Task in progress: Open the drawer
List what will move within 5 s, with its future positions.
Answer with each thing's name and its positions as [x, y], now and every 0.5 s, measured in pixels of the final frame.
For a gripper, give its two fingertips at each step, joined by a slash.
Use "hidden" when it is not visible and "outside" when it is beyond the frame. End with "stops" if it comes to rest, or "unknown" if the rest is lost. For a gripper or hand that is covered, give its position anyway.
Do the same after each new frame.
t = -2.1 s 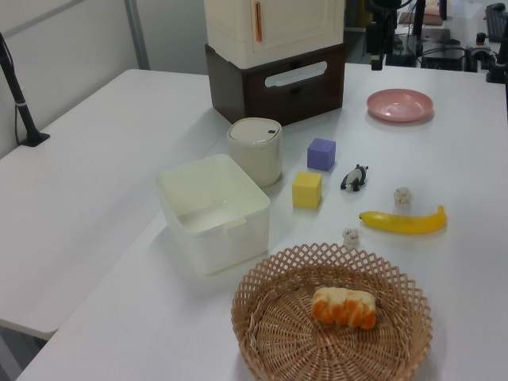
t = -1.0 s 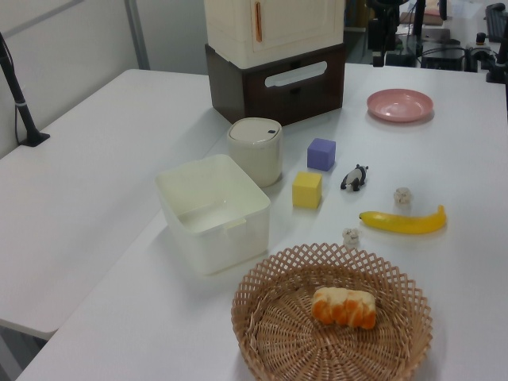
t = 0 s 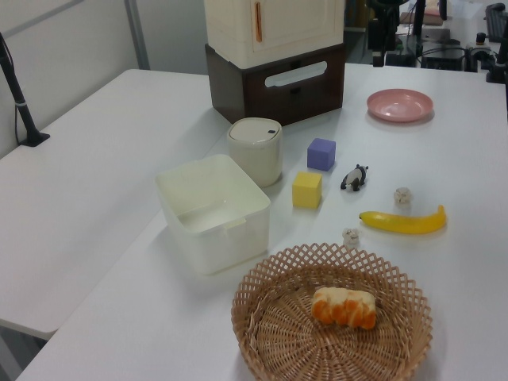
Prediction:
gripper: [390, 50]/[379, 66] [390, 50]/[379, 66] [390, 50]/[379, 66] [389, 50]/[379, 66] [389, 50]/[380, 66] [389, 51]/[379, 66] [380, 58]/[381, 73] [340, 66]/[349, 85] [327, 61]/[338, 82] [315, 62]/[327, 86] [306, 68]/[319, 92]

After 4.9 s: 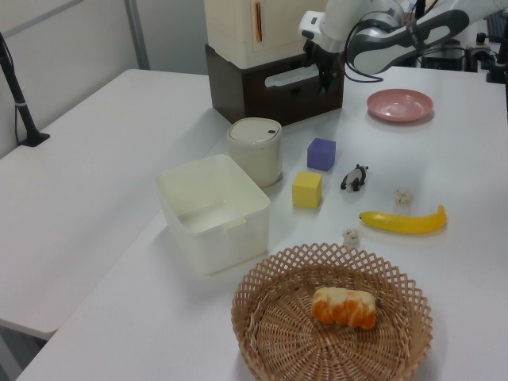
dark brown drawer with white handle: [294, 77] [294, 77] [294, 77] [294, 77] [295, 78] [298, 79] [303, 82] [308, 84] stops
gripper: [308, 66]/[321, 90] [300, 75]/[312, 97] [299, 74]/[311, 94] [300, 76]/[306, 87] [301, 77]/[303, 82] [305, 80]/[307, 84] [316, 86]/[318, 90] [325, 90]/[327, 94] [328, 74]/[337, 97] [338, 75]/[341, 100] [352, 74]/[349, 97]

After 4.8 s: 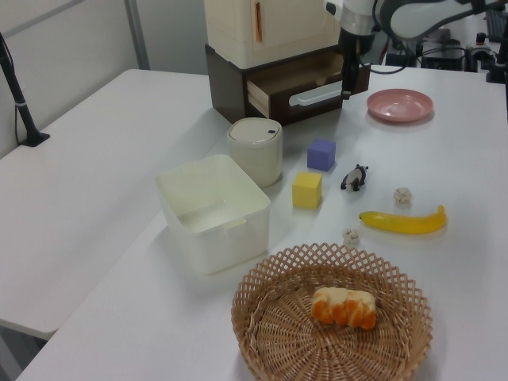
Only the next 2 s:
gripper: [345, 74]/[344, 97] [358, 77]/[354, 98] [367, 65]/[361, 83] [374, 59]/[366, 77] [385, 53]/[374, 68]

